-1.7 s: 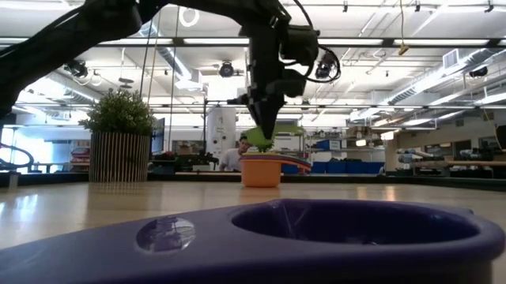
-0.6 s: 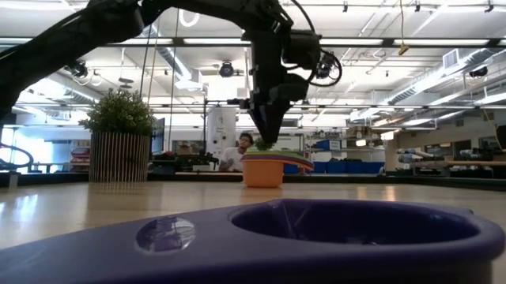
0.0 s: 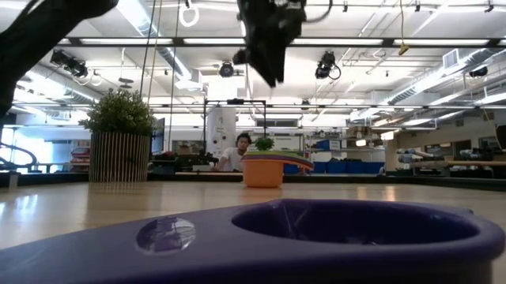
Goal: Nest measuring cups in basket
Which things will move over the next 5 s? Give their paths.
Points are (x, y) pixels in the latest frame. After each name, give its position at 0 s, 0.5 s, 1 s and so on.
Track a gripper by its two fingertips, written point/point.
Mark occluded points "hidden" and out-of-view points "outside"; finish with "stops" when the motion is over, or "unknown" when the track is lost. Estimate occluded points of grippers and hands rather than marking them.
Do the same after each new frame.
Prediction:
robot's left gripper: (274, 87)/(281, 82) (275, 13)/outside outside outside outside outside outside outside (176, 91)/(129, 54) (293, 110)/(330, 61) (262, 176)/(298, 157)

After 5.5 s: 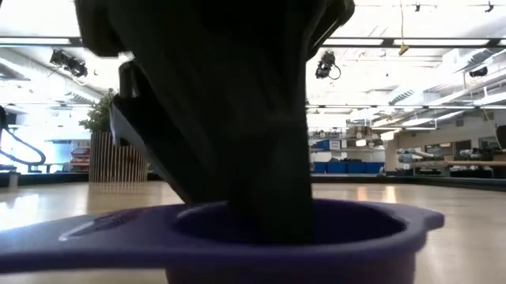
purple measuring cup: (249, 243) (240, 226) (285, 197) (289, 191) (286, 191) (285, 191) (285, 191) (285, 191) (285, 191) (289, 191) (296, 188)
robot's left gripper: (251, 263)/(292, 263) (266, 234)/(270, 235) (286, 199)/(289, 198) (284, 196)/(294, 194) (280, 146)/(294, 143) (213, 13)/(225, 3) outside outside outside outside outside
robot's right gripper: outside outside outside outside outside outside (354, 41)/(340, 47) (345, 104)/(327, 107) (352, 158)/(334, 155) (340, 175)/(321, 170) (335, 200)/(326, 196)

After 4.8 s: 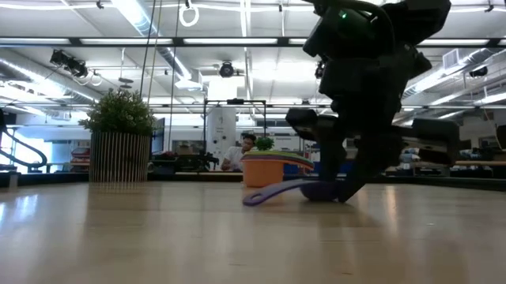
purple measuring cup: (300, 191) (290, 185) (289, 179) (306, 183) (323, 187) (314, 187) stops
robot's left gripper: outside outside outside outside outside outside outside outside outside (332, 42)/(341, 33) (323, 67)/(324, 66)
robot's right gripper: (344, 207)/(324, 201) (318, 191)/(316, 190) (305, 184)/(305, 184) (310, 182)/(311, 182) (324, 191)/(332, 195) (305, 177)/(316, 186) (295, 84)/(300, 100) outside outside outside outside

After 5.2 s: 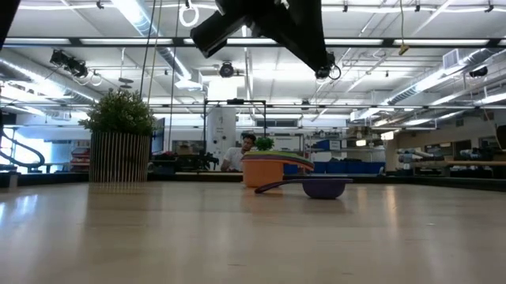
purple measuring cup: (311, 187) (311, 187) (311, 187) (311, 187) (319, 188) (309, 164) (300, 141) (276, 93) (234, 48) (225, 63) (229, 89)
robot's left gripper: (320, 69)/(325, 66) (309, 144)/(325, 135) (307, 169)/(323, 161) (302, 186)/(318, 179) (303, 201)/(318, 195) (301, 202)/(302, 202) (295, 179)/(297, 179) (263, 97)/(264, 97) (216, 60)/(216, 59) (216, 71)/(216, 70) (219, 99)/(219, 99)

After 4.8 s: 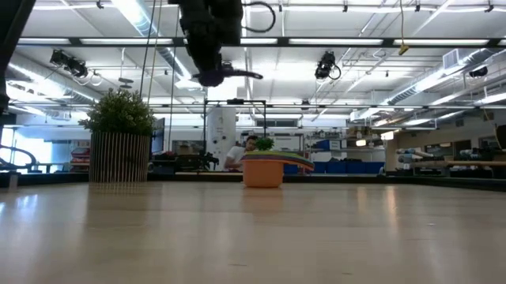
purple measuring cup: (220, 77) (244, 107) (267, 130) (270, 142) (270, 150) (270, 155) stops
robot's left gripper: (215, 84)/(215, 84) (240, 114)/(240, 114) (264, 137)/(264, 137) (266, 148)/(266, 147) (265, 148)/(265, 146) (285, 109)/(285, 108) (282, 70)/(282, 70) (270, 13)/(270, 13) outside outside outside
robot's right gripper: outside outside outside outside outside outside outside (344, 38)/(344, 38) (310, 84)/(310, 84) (299, 133)/(299, 133) (300, 144)/(300, 144)

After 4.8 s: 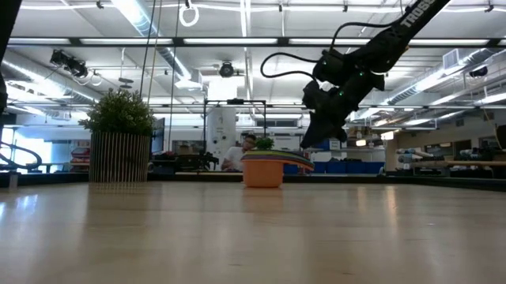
robot's left gripper: outside outside outside outside outside outside (208, 51)/(209, 51) (194, 87)/(197, 86) (197, 88)/(200, 88) stops
robot's right gripper: (301, 146)/(301, 146) (299, 144)/(299, 144) (297, 154)/(297, 154) (289, 158)/(289, 158) (290, 161)/(290, 161) (297, 120)/(297, 120) (307, 81)/(307, 83) (305, 74)/(306, 82) (303, 64)/(303, 74) stops

